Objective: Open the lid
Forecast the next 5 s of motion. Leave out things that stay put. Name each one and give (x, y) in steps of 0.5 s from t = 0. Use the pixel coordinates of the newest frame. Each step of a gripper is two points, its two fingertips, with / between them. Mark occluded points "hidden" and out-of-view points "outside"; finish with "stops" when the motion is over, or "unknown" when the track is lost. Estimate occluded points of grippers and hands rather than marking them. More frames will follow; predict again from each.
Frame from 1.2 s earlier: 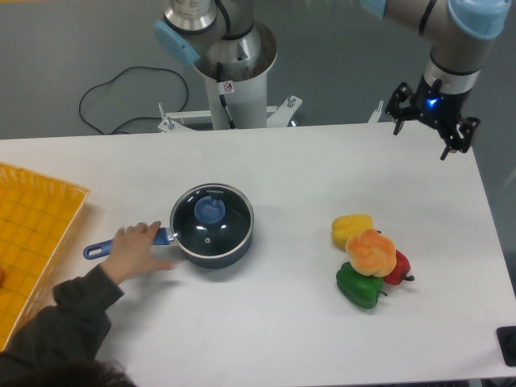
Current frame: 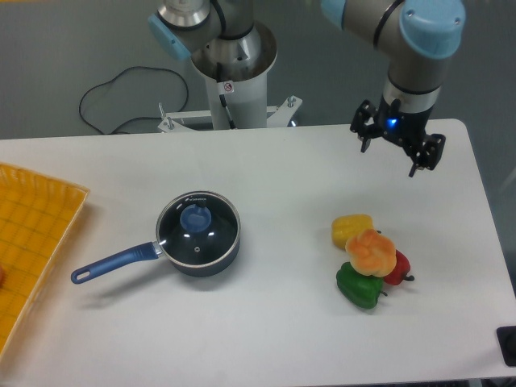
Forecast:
gripper: (412, 172)/(367, 149) (372, 177)/(330, 155) (320, 165)/(280, 145) (254, 183)/(216, 163) (238, 209)/(201, 188) (227, 211)/(192, 191) (222, 217)/(186, 197) (220, 223)/(184, 204) (220, 227)/(183, 209) (220, 230)/(184, 211) (215, 232)/(180, 213)

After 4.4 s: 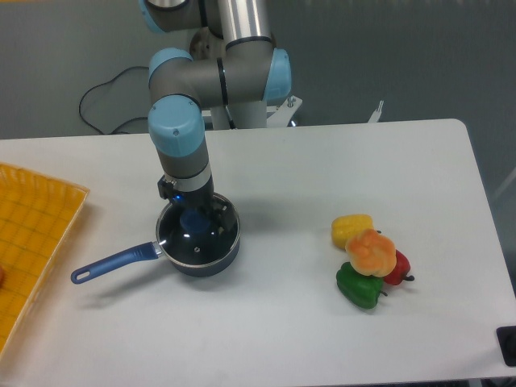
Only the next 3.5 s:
glass lid with blue knob: (198, 228) (198, 228) (198, 228) (198, 228) (198, 228) (199, 229) (203, 230) (211, 231)
gripper: (220, 229)/(184, 211) (215, 232)/(180, 213) (215, 230)/(181, 211) (213, 229)/(182, 214) (211, 228)/(184, 215) (209, 228)/(188, 217) (212, 228)/(192, 218) (233, 225)/(212, 215)

